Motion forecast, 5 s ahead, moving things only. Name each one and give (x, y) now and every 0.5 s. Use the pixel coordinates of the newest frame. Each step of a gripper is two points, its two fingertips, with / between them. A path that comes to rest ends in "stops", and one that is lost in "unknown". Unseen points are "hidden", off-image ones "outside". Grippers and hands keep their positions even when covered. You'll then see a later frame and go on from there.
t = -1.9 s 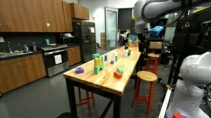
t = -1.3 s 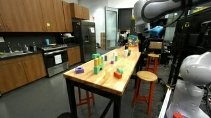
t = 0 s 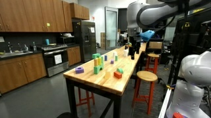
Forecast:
gripper: (138, 55)/(134, 60) (133, 50)/(126, 54) (128, 51)/(122, 55) (122, 52)/(115, 56) (122, 53)/(115, 56) (124, 57)/(116, 59) (121, 60)/(113, 61) (121, 60)/(113, 61) (120, 61)/(112, 63) (118, 63)/(111, 63) (113, 60)/(107, 59)

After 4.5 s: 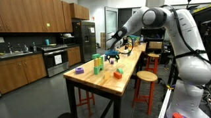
gripper: (118, 62)/(111, 63) (113, 59)/(106, 58) (114, 60)/(107, 59) (117, 61)/(110, 60) (116, 59)/(109, 59) (117, 61)/(110, 61) (117, 62)/(110, 63) (116, 61)/(109, 61) (116, 61)/(109, 61) (115, 61)/(109, 61) (114, 61)/(107, 62)

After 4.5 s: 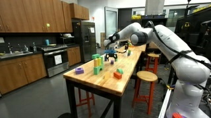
small purple cube: (112, 62) (112, 62) (112, 62) (112, 62) (112, 62) (112, 62) (112, 62) (112, 56) (113, 52) (114, 51) (112, 51)
gripper: (115, 61)/(109, 61) (114, 62)/(107, 62) (114, 61)/(108, 62) (116, 62)/(110, 62) (116, 62)/(110, 62) (114, 62)/(110, 62) (114, 62)/(111, 62) (113, 58)/(111, 58) (113, 52)/(110, 52) stops

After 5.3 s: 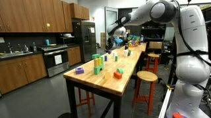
gripper: (109, 52)/(108, 52) (106, 52)/(105, 53) (112, 50)/(113, 50) (111, 51)/(112, 51) (111, 52)/(112, 52) (111, 52)/(113, 53) (110, 52)/(113, 52) (109, 53)/(112, 53) (108, 53)/(111, 54) (107, 54)/(110, 55) (107, 55)/(109, 55)

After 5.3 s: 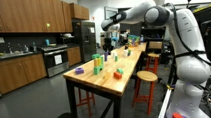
small purple cube: (106, 54) (105, 54) (104, 54) (103, 54) (103, 54) (102, 54) (102, 54) (102, 54) stops
gripper: (106, 55)/(109, 55) (106, 54)/(108, 54) (105, 54)/(107, 55) (104, 55)/(106, 55) (103, 55)/(106, 55) (103, 55)/(106, 55) (102, 55)/(105, 55) (102, 55)/(105, 55) stops

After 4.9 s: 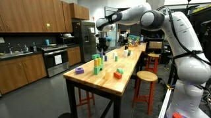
green rectangular block: (96, 56) (96, 56) (96, 56) (95, 58) (94, 68) stops

